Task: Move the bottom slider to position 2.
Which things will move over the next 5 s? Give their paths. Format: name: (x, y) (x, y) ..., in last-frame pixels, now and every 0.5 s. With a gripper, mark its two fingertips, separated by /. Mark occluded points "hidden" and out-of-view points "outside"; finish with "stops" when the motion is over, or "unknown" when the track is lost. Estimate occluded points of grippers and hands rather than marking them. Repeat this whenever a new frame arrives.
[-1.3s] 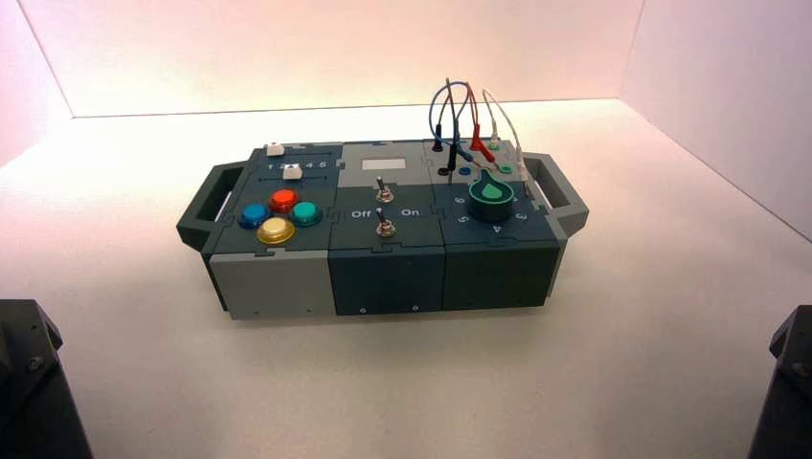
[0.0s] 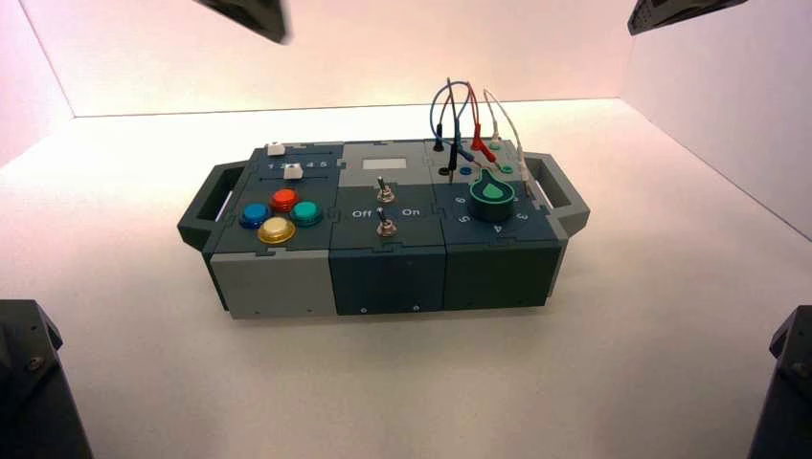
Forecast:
white slider knob: (293, 171) (293, 171) (293, 171) (293, 171) (293, 171) (289, 171) (287, 171) (280, 171) stops
robot's left gripper: (277, 41)/(278, 41) (328, 138)/(328, 138) (301, 148)/(301, 148) (299, 170)/(299, 171) (306, 166)/(306, 166) (304, 167)/(304, 167) (302, 168)/(303, 168) (295, 170)/(295, 170) (305, 160)/(306, 160) (292, 121)/(292, 121) (260, 153)/(260, 153)

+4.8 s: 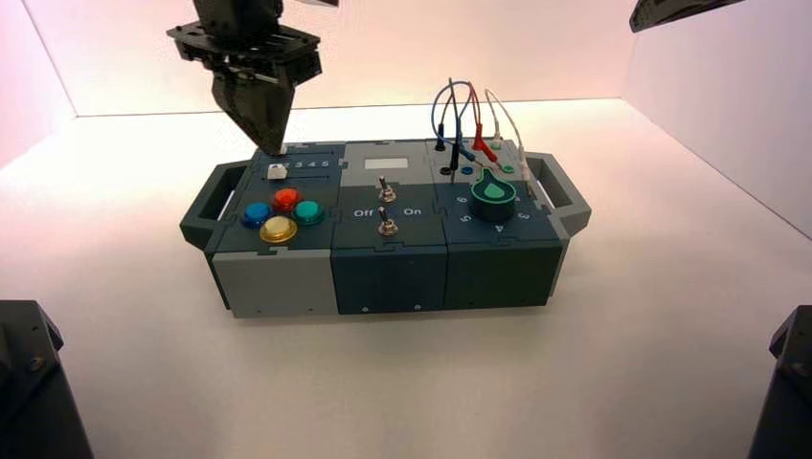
robot's left gripper: (267, 148)/(267, 149) (245, 153)/(245, 153) (248, 173)/(249, 173) (256, 165)/(256, 166) (258, 169)/(258, 169) (260, 167)/(260, 167) (261, 166)/(261, 166) (265, 168)/(265, 169) (266, 169)/(266, 169) (237, 168)/(237, 168) (232, 127)/(232, 127)

